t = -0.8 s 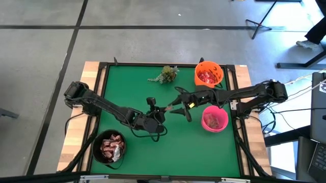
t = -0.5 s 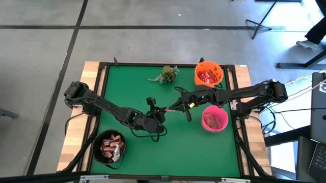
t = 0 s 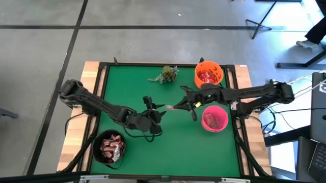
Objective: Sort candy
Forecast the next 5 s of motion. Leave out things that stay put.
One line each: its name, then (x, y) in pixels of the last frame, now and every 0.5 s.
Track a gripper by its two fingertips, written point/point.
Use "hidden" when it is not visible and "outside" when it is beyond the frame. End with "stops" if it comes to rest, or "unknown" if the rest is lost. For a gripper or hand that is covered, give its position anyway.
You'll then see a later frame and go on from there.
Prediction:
pink wrapped candy: (172, 108) (205, 108) (208, 113) (211, 118) (213, 121) stops
robot's left gripper: (165, 106)/(166, 111) (155, 107)/(157, 116) (153, 108)/(156, 117) (147, 96)/(148, 104) (132, 90)/(132, 90) (125, 89)/(125, 89) (123, 91)/(123, 91) (124, 93)/(124, 93) (127, 96)/(127, 96) stops
robot's right gripper: (173, 108)/(173, 108) (205, 109)/(205, 109) (218, 118)/(218, 115) (202, 100)/(202, 93) (212, 85)/(212, 84) (208, 83)/(208, 83) (215, 79)/(215, 79) (213, 81)/(213, 81) (209, 86)/(209, 86) (207, 89)/(207, 89) (207, 88)/(207, 88)

